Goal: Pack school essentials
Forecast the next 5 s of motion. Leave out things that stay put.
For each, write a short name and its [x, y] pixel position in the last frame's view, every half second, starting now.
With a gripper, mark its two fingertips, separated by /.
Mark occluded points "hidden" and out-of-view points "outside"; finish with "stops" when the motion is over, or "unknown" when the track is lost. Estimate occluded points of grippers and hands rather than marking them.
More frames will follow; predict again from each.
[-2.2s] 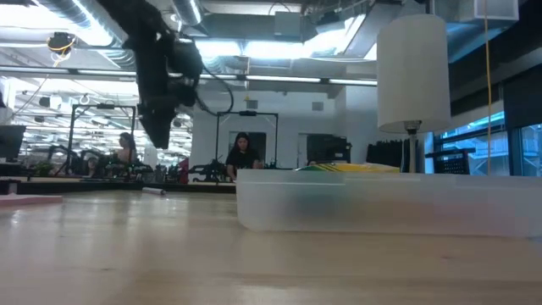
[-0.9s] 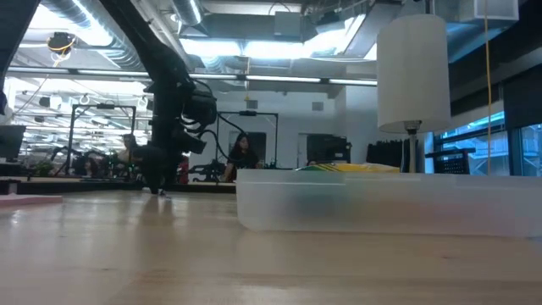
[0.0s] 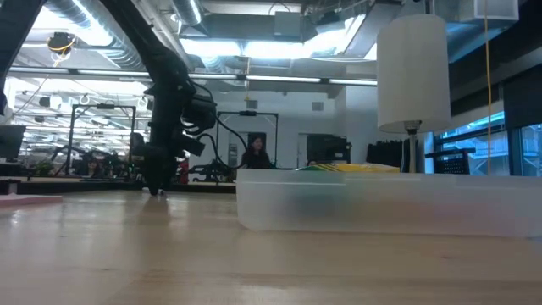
white pen: [153, 191] [138, 191] [126, 191] [123, 191] [126, 190] [145, 184] [168, 174] [197, 138] [239, 106] [281, 75] [315, 59]
robot's left gripper: [160, 194]/[150, 197] [157, 195]/[152, 197] [155, 196]/[153, 196] [155, 196]/[155, 196] [161, 190]/[160, 190] [181, 176]/[180, 176] [203, 159]/[202, 159] [231, 117]/[231, 117] [263, 60]/[262, 59] outside outside

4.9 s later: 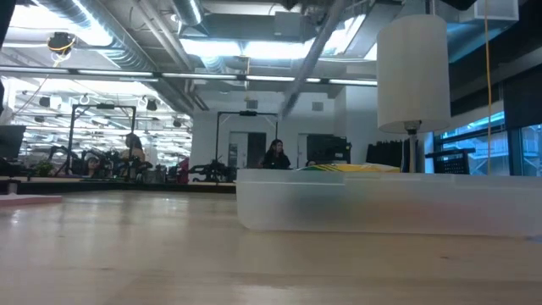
white pen: [315, 49] [312, 96] [310, 134] hidden hidden hidden hidden hidden hidden hidden hidden
robot's left gripper: outside [359, 8]/[359, 6] [364, 65]/[364, 63] [362, 70]/[364, 64] [315, 84]/[317, 74] [175, 79]/[173, 74] [136, 63]/[134, 60] [81, 87]/[86, 86] [55, 150]/[64, 152] [22, 181]/[34, 184] [30, 199]/[43, 200]

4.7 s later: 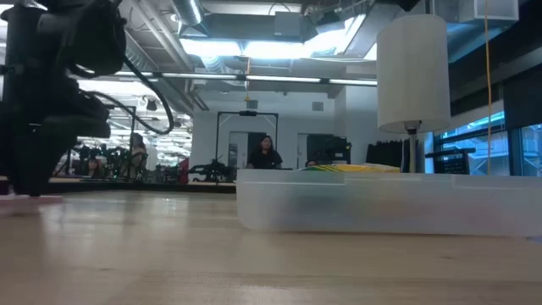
pink sticky note pad: [25, 200] [34, 202] [42, 204] [48, 205] stops
robot's left gripper: [22, 193]/[34, 196] [58, 198]/[70, 194] [101, 156]/[109, 148] [56, 140]/[64, 137] [54, 139]/[61, 136] [52, 139]/[61, 136] [21, 161]/[54, 157] [22, 193]/[53, 190] [28, 203]/[59, 197] [31, 209]/[62, 207] [31, 211]/[63, 214]

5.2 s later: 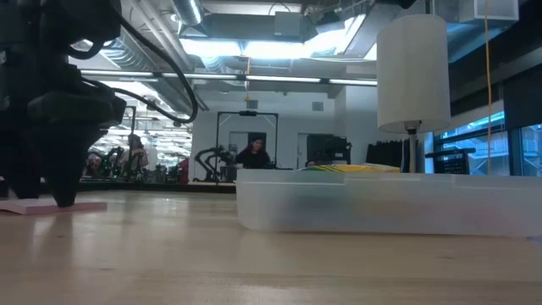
pink sticky note pad: [51, 206] [49, 202] [47, 196] [112, 146] [178, 97] [230, 58] [230, 58] [230, 58] [230, 58] [216, 64] [202, 63]
translucent plastic pencil box: [394, 202] [394, 202] [394, 202] [394, 202] [394, 202] [394, 202] [394, 202] [381, 202] [300, 200] [178, 196] [143, 195]
yellow and green crayon box: [347, 176] [347, 176] [347, 176] [347, 176] [347, 176] [347, 176] [347, 176] [339, 176] [280, 176] [179, 174] [147, 174]
robot's left gripper: [34, 212]/[68, 216] [31, 212]/[63, 218] [36, 208]/[59, 213] [120, 157]/[133, 147] [230, 79]/[230, 55] [237, 76]/[240, 53] [237, 76]/[240, 53] [237, 76]/[241, 54] [237, 76]/[241, 54] [227, 80]/[228, 59] [212, 81]/[203, 62]
robot's right gripper: outside outside outside outside outside [473, 59]/[470, 64] [515, 186]/[513, 187] [473, 201]/[471, 202] [419, 217]/[418, 219] [314, 204]/[314, 205] [303, 155]/[303, 157]

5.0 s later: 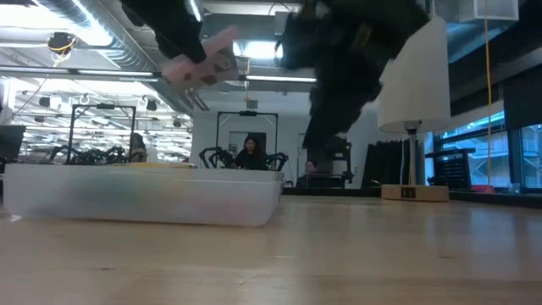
pink sticky note pad: [202, 63] [227, 119] [225, 152] [223, 155] [217, 182] [217, 182] [217, 182] [217, 182] [217, 182] [217, 182] [208, 182]
robot's left gripper: [212, 81]/[203, 62] [240, 130]/[227, 127] [241, 161]/[224, 168] [238, 163]/[221, 171] [239, 163]/[217, 174] [211, 117]/[203, 109] [150, 103]/[157, 105] [140, 146]/[141, 146] [147, 168]/[147, 168] [142, 182]/[142, 182] [145, 184]/[145, 184]
robot's right gripper: [303, 155]/[303, 157] [317, 90]/[316, 93] [316, 89]/[315, 92] [316, 89]/[315, 92] [316, 89]/[315, 92] [314, 87]/[313, 91] [312, 85]/[311, 89] [311, 84]/[310, 88] [292, 111]/[292, 113] [299, 183]/[301, 184] [280, 196]/[281, 197]

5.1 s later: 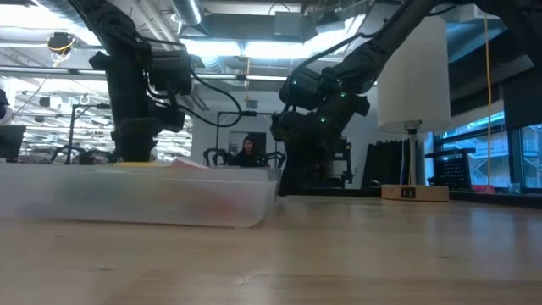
pink sticky note pad: [206, 182] [196, 202] [194, 204] [192, 204] [158, 211] [132, 215] [132, 215] [132, 215] [130, 215] [112, 221] [91, 228]
translucent plastic pencil box: [135, 195] [132, 197] [131, 198] [130, 198] [126, 200] [123, 202] stops
yellow and green crayon box: [138, 174] [127, 175] [126, 175] [123, 175] hidden hidden hidden hidden hidden hidden hidden
robot's left gripper: [145, 184]/[145, 184] [145, 184]/[145, 184] [144, 184]/[144, 184] [143, 184]/[143, 184] [144, 184]/[144, 184] [144, 182]/[144, 182] [134, 128]/[134, 128] [65, 117]/[65, 117] [16, 171]/[15, 171] [19, 195]/[19, 195] [28, 195]/[27, 195]
robot's right gripper: [277, 193]/[278, 194] [274, 186]/[275, 187] [285, 196]/[286, 198] [275, 204]/[275, 205] [269, 196]/[269, 198] [271, 187]/[270, 190] [270, 186]/[269, 189] [268, 185]/[268, 188] [268, 184]/[267, 187] [270, 181]/[269, 184] [271, 205]/[270, 208]

